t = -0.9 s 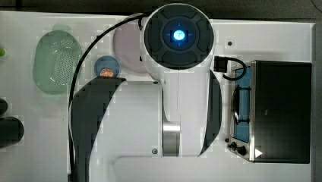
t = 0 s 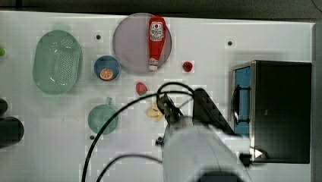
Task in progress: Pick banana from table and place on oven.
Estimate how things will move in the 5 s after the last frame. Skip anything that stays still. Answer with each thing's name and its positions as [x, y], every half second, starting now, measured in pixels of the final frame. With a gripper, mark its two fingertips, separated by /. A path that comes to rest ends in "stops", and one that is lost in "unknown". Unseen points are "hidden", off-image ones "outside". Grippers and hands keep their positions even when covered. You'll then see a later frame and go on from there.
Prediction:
peeled toy banana: [157, 112] [157, 112] [157, 112] hidden hidden hidden hidden [234, 100] [272, 104] hidden hidden
gripper: [189, 134]/[169, 104] [174, 125]/[159, 105] [171, 125]/[157, 108] [172, 115]/[159, 99] [163, 117]/[156, 108] [164, 111]/[159, 103] [168, 96]/[161, 88] [210, 96]/[203, 82] [295, 114]/[288, 103] [298, 128]/[287, 116] [291, 120]/[269, 102]

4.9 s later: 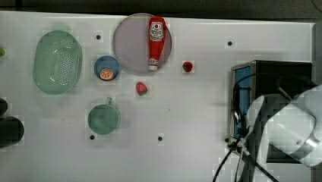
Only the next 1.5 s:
gripper: [295, 125]/[274, 106] [265, 105]/[242, 86] [199, 106]/[176, 76] [190, 126]/[171, 93]

